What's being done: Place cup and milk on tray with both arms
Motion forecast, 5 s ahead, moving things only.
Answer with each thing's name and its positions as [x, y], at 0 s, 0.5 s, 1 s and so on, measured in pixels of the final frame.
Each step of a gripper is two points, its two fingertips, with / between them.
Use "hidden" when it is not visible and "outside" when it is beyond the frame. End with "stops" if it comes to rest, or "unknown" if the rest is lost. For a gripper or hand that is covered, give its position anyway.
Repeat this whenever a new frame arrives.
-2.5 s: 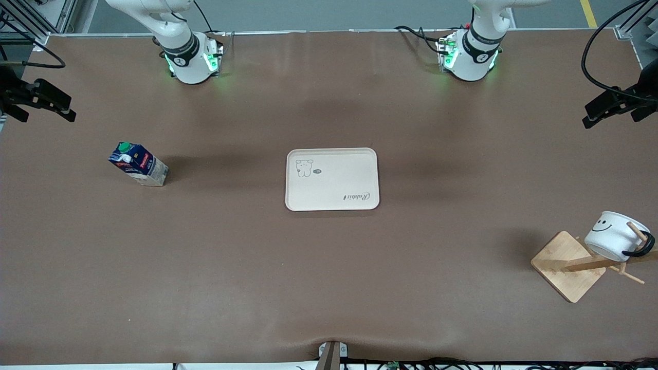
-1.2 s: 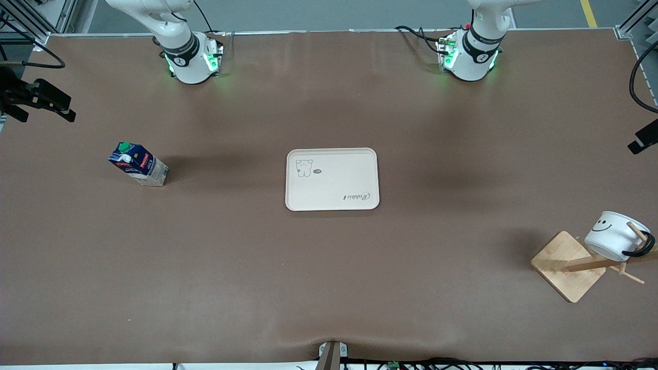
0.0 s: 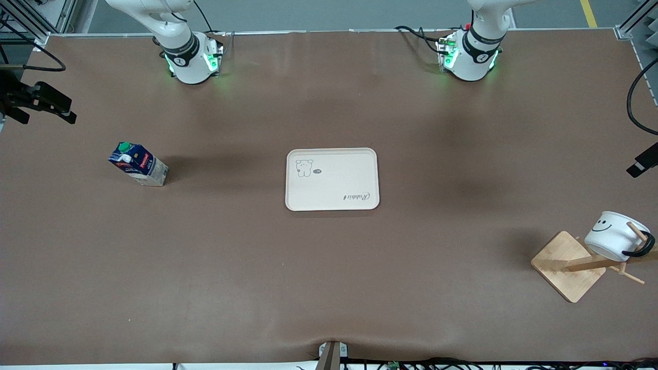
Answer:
white smiley mug: [617, 236] [617, 236] [617, 236] [617, 236] [617, 236] [617, 239] [612, 241] [609, 238] [609, 225] [599, 216] [562, 210]
robot's left gripper: [634, 172]/outside [635, 177]/outside [630, 201]/[654, 185] [619, 224]/[642, 209] [602, 231]/[624, 220] [601, 231]/[614, 225] [595, 231]/[599, 229] [589, 229]/[592, 228] [587, 217]/[590, 216] [586, 202]/[589, 202] [543, 195]/[546, 195]

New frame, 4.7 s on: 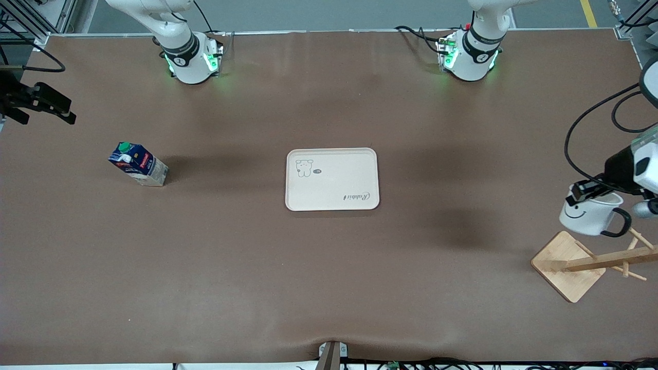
white smiley mug: [592, 214] [537, 207] [472, 198] [417, 185] hidden hidden hidden hidden hidden hidden [362, 161]
robot's left gripper: [571, 200]/[574, 200] [520, 192]/[522, 191] [455, 181]/[458, 181] [404, 168]/[407, 168] [364, 160]/[367, 159] [349, 160]/[351, 159] [344, 157]/[347, 156] [344, 158]/[349, 156] [339, 166]/[358, 159] [350, 174]/[378, 164] [423, 194]/[454, 179]
robot's right gripper: [29, 120]/[73, 120] [29, 120]/[72, 120] [29, 120]/[72, 120] [31, 122]/[74, 122] [39, 136]/[80, 136] [38, 142]/[79, 143] [63, 152]/[99, 152] [73, 152]/[106, 154] [86, 161]/[117, 164] [108, 160]/[136, 162] [107, 153]/[128, 155]

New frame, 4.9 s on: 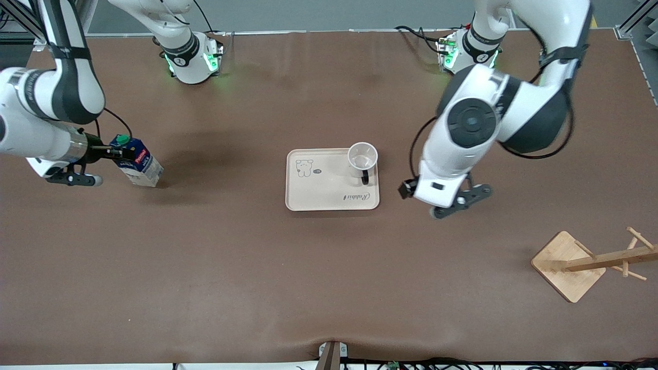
blue and white milk carton: [137, 161] [193, 155] [249, 150] [284, 152] [302, 160] [310, 164] stops
robot's left gripper: [411, 191]/[443, 177] [497, 198]/[533, 184] [526, 188]/[565, 175] [546, 178]/[588, 166] [572, 151]/[619, 143] [582, 131]/[629, 126] [584, 127]/[630, 121] [584, 126]/[629, 120] [583, 123]/[629, 118] [582, 120]/[628, 113] [577, 117]/[623, 111]
robot's right gripper: [112, 155]/[133, 157] [118, 136]/[138, 137] [225, 136]/[242, 139] [287, 155]/[304, 158] [292, 158]/[309, 161] [289, 157]/[317, 160] [255, 146]/[287, 151] [178, 154]/[211, 166] [114, 149]/[154, 155] [64, 146]/[104, 147] [32, 123]/[75, 124]

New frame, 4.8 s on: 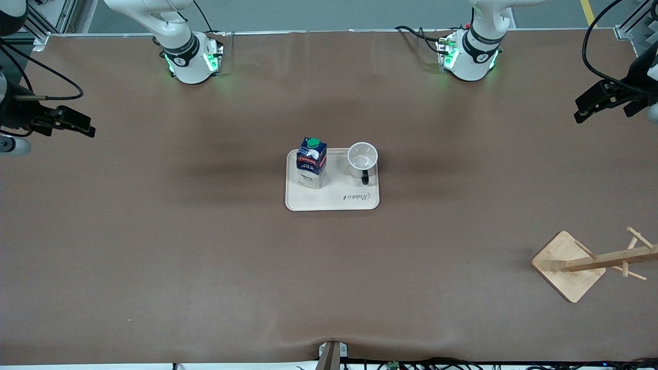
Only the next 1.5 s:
robot's left gripper: [579, 117]/[625, 111] [569, 122]/[613, 116] [566, 123]/[610, 116] [572, 122]/[616, 115]
robot's right gripper: [51, 132]/[91, 132] [19, 117]/[64, 118] [11, 117]/[56, 120] [12, 117]/[56, 120]

